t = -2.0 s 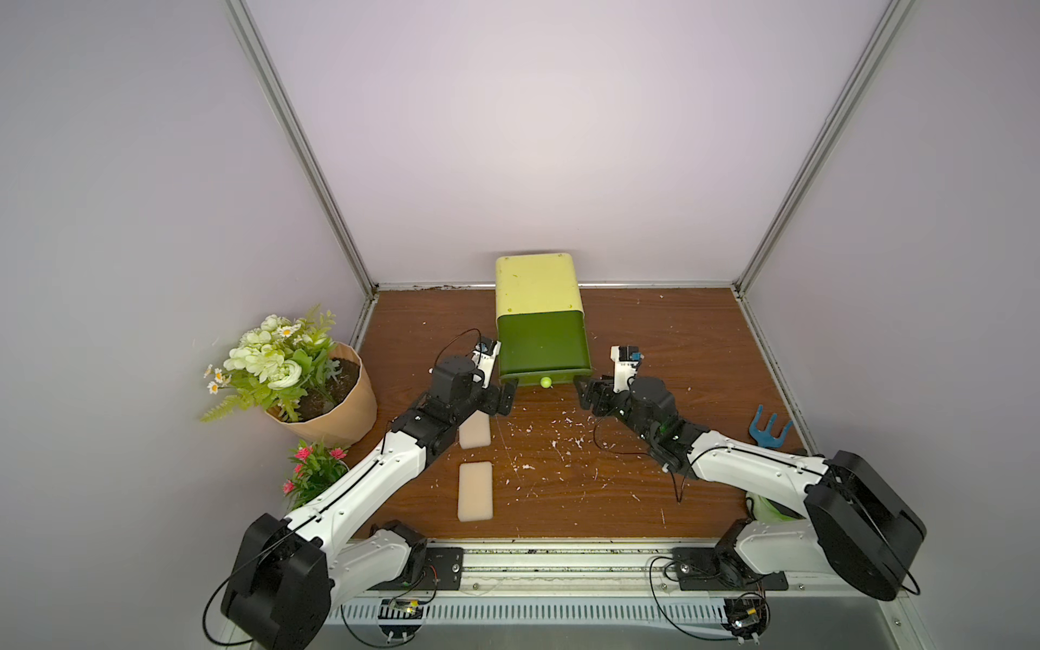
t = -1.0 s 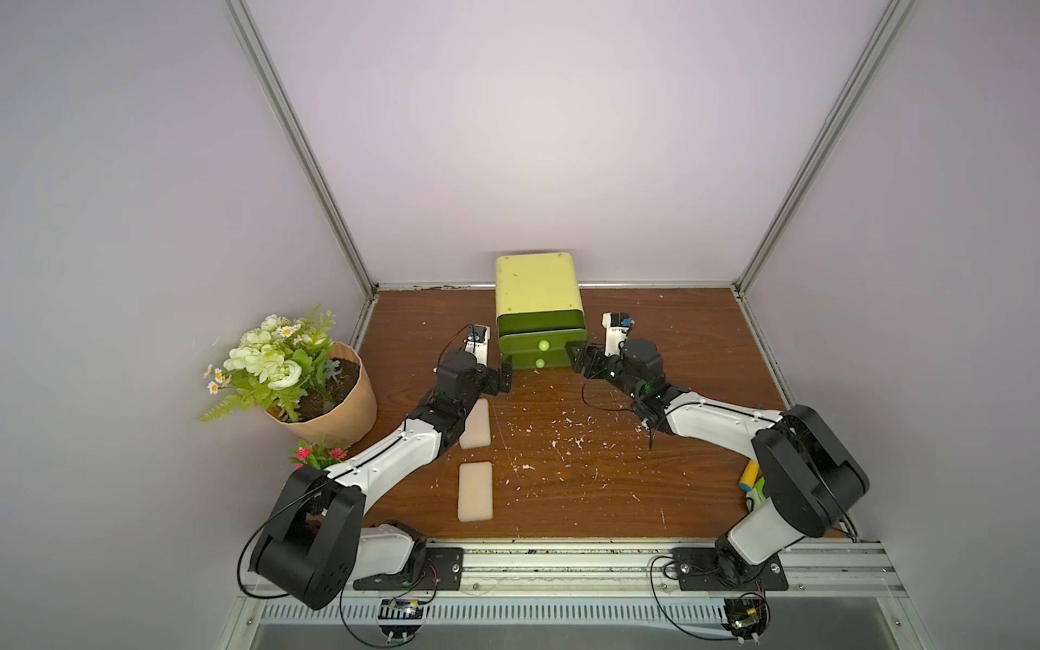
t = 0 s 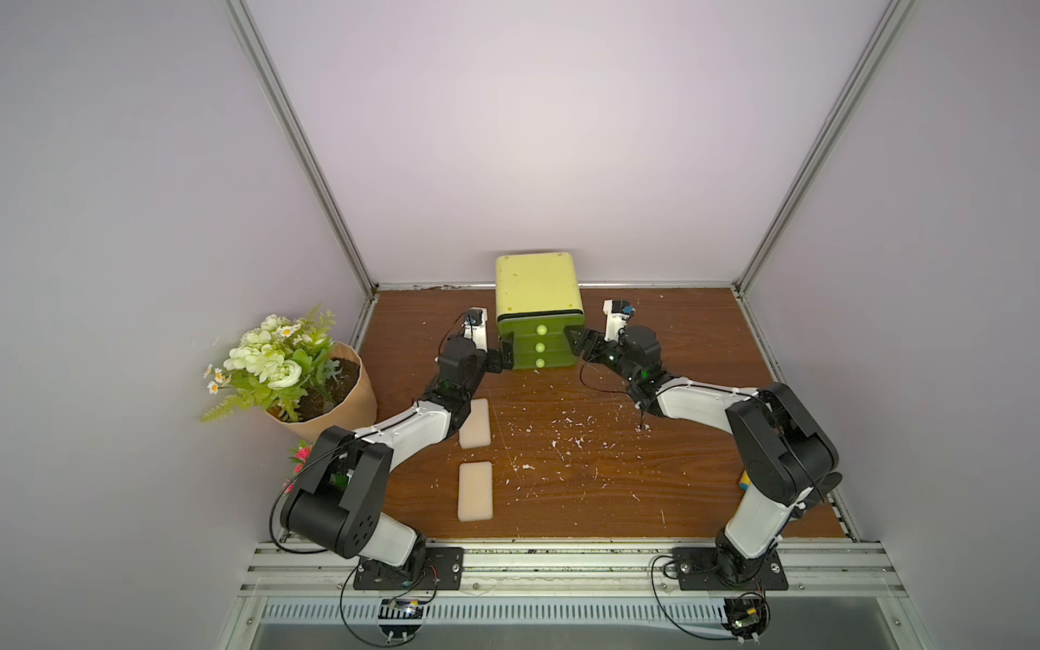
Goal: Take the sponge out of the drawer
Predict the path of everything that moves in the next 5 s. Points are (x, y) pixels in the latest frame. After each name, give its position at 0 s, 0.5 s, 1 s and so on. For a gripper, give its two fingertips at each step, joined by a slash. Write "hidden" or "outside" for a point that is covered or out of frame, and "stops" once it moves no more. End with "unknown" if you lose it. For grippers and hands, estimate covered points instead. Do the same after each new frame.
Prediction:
robot's left gripper: (475, 330)/(511, 333) (477, 327)/(513, 329) (489, 340)/(516, 339) (515, 360)/(525, 352) (521, 355)/(527, 345) (532, 357)/(538, 346) (536, 353)/(541, 344) (539, 355)/(545, 346) (543, 350)/(548, 342) (543, 351)/(545, 347) (535, 364)/(537, 360)
robot's right gripper: (568, 327)/(588, 330) (567, 321)/(585, 325) (575, 330)/(590, 334) (593, 324)/(607, 328) stops

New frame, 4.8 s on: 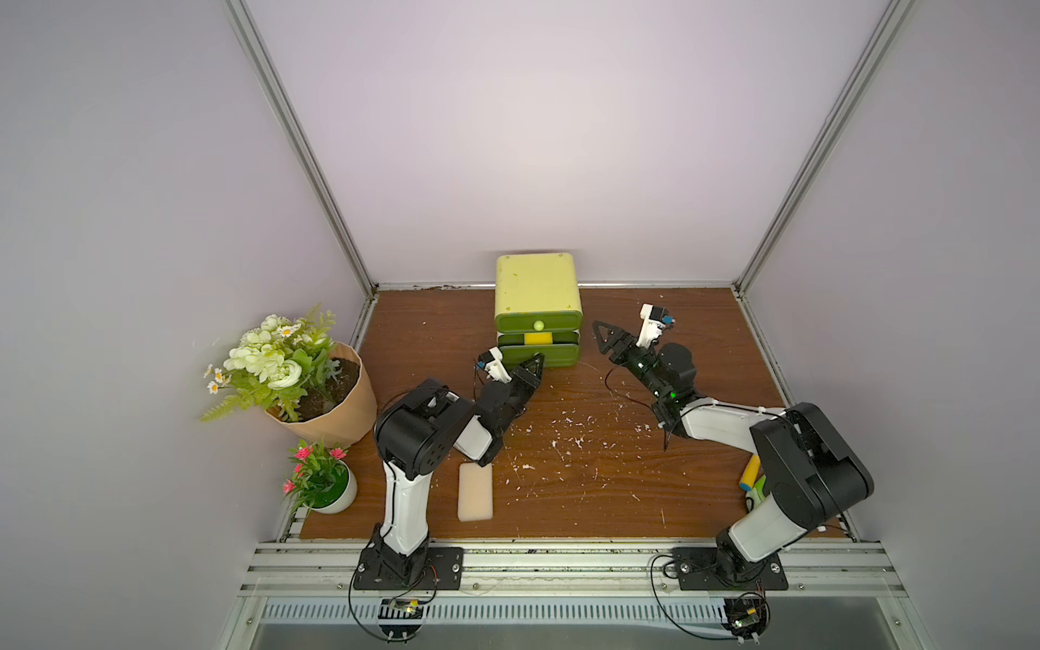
green drawer with knob: (538, 338) (535, 345) (536, 356) (536, 364) stops
yellow sponge: (538, 330) (535, 337) (536, 349) (536, 358) (536, 361) (536, 361) (536, 361) (536, 361) hidden hidden hidden
robot's left gripper: (539, 360)/(541, 356) (535, 368)/(537, 364) (539, 386)/(541, 382) (540, 398)/(543, 393) (534, 408)/(541, 396) (526, 397)/(545, 387) (514, 353)/(560, 351) (519, 325)/(562, 334) (517, 350)/(556, 355) (517, 358)/(555, 361) (519, 358)/(553, 360)

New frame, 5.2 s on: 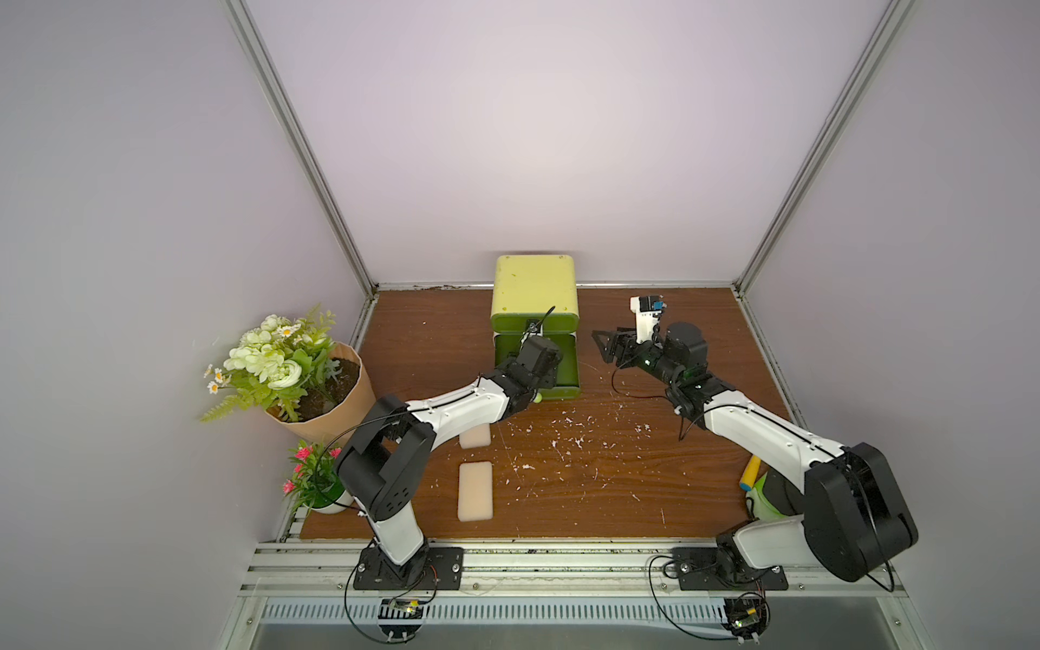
yellow sponge: hidden (530, 356) (523, 353) (537, 353) (545, 354) (550, 356) (567, 361) (591, 373) (601, 391) (600, 401) (605, 407)
robot's right gripper: (595, 331)/(617, 328) (597, 329)/(620, 325) (589, 335)/(606, 330) (567, 339)/(575, 336) (556, 345)/(560, 343) (558, 341)/(558, 341) (574, 345)/(574, 345) (604, 355)/(604, 355) (606, 374)/(607, 374) (604, 384)/(607, 385) (608, 387)/(618, 388)

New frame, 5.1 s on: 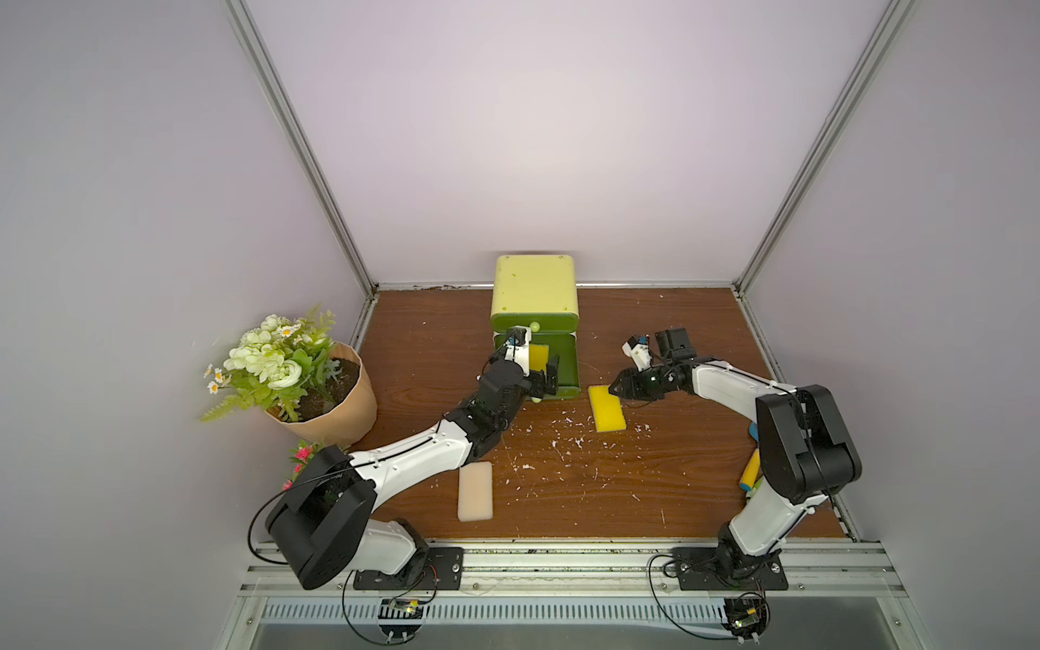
robot's right gripper: (610, 388)/(622, 389) (616, 383)/(636, 384) (612, 404)/(637, 406) (600, 415)/(624, 416) (595, 419)/(619, 419) (599, 399)/(624, 396) (603, 375)/(628, 370) stops

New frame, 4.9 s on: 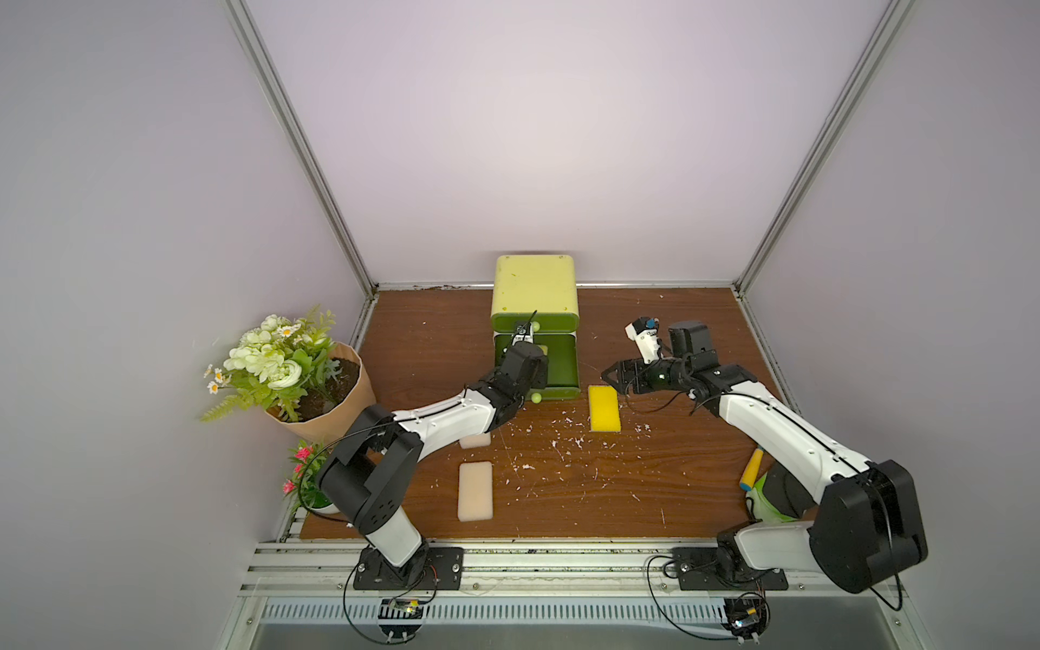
yellow sponge: (535, 366) (532, 363) (543, 364) (546, 364) (546, 364) (546, 363) (544, 359) (544, 359) (544, 356) (541, 348) (545, 344)

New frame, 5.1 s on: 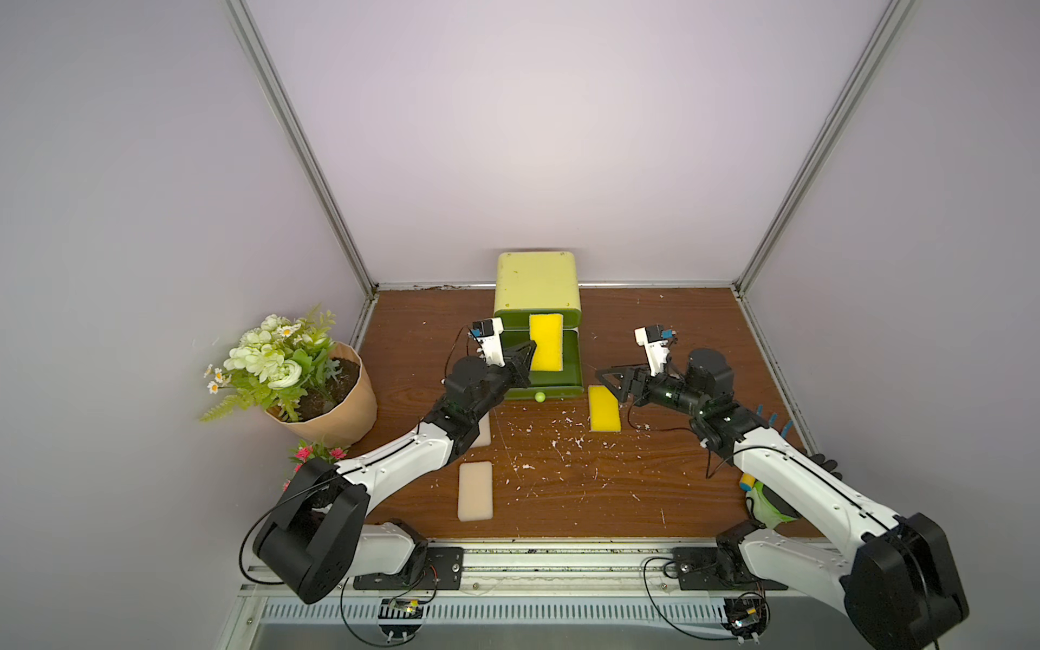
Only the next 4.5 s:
yellow sponge: (546, 343) (545, 345) (546, 346) (544, 344) (544, 344) (545, 346) (546, 346) (551, 348) (567, 360) (593, 413)
robot's right gripper: (597, 373)/(610, 369) (589, 378)/(599, 376) (561, 376)/(569, 375) (551, 368)/(558, 368) (554, 365)/(562, 365) (557, 362)/(567, 363) (554, 365)/(560, 366) (555, 366)/(556, 366) (575, 375)/(576, 375) (603, 429)/(604, 429)

